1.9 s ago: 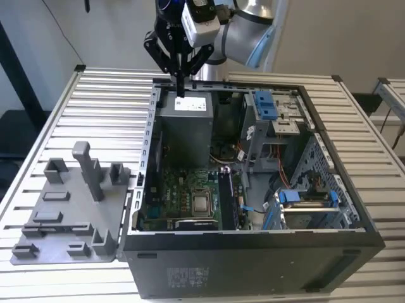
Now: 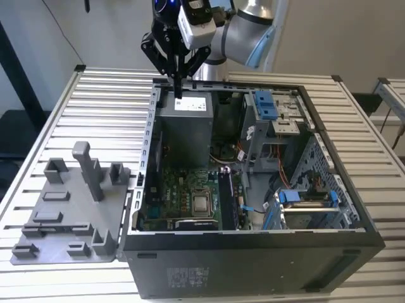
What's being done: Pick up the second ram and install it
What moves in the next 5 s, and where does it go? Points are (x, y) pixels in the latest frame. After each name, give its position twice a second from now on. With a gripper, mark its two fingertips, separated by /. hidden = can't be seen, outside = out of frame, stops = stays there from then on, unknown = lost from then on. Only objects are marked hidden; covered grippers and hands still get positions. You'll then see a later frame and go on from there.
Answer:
black robot gripper: (177, 98)/(180, 98) (175, 98)/(179, 98) (174, 98)/(177, 98) (172, 98)/(175, 98) (169, 98)/(173, 98) (167, 98)/(171, 98) (163, 98)/(167, 98) (157, 98)/(161, 98) (151, 98)/(154, 98) (145, 98)/(149, 98) (139, 98)/(142, 98)

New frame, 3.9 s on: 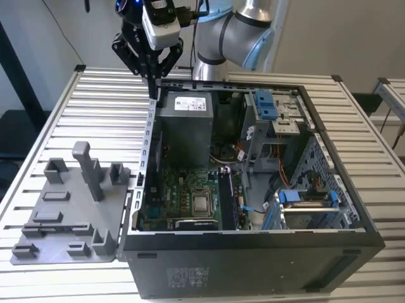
black robot gripper: (152, 98)/(156, 98) (146, 98)/(150, 98) (140, 98)/(144, 98) (133, 98)/(137, 98) (126, 98)/(130, 98) (120, 98)/(125, 98) (113, 98)/(116, 98) (105, 99)/(109, 99) (97, 99)/(102, 99) (91, 100)/(95, 100) (83, 100)/(87, 100)

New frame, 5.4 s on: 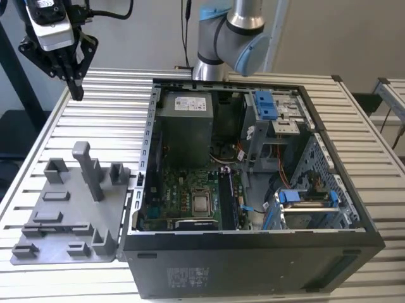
black robot gripper: (76, 100)/(80, 100) (70, 100)/(74, 100) (62, 101)/(66, 101) (54, 101)/(59, 101) (51, 103)/(55, 103) (47, 105)/(52, 105) (44, 107)/(48, 107) (41, 109)/(45, 109) (37, 115)/(41, 116) (34, 122)/(38, 122) (29, 131)/(34, 132)

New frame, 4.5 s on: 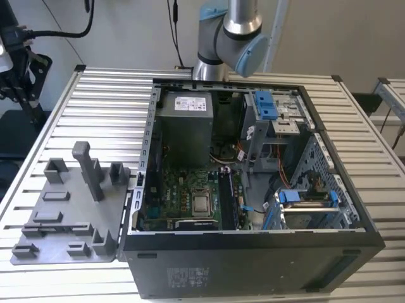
black robot gripper: (34, 122)/(38, 122) (29, 131)/(34, 132) (25, 141)/(30, 142) (21, 151)/(25, 151) (20, 152)/(25, 153) stops

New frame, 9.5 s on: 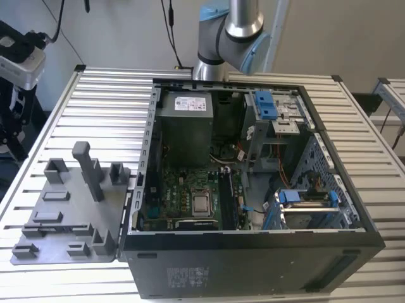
black robot gripper: (21, 161)/(24, 158) (22, 162)/(25, 159) (23, 162)/(26, 159) (24, 163)/(27, 160) (23, 164)/(28, 160) (22, 166)/(29, 158) (20, 168)/(30, 156) (18, 170)/(32, 154) (18, 172)/(33, 154) (21, 175)/(34, 157) (22, 178)/(36, 159)

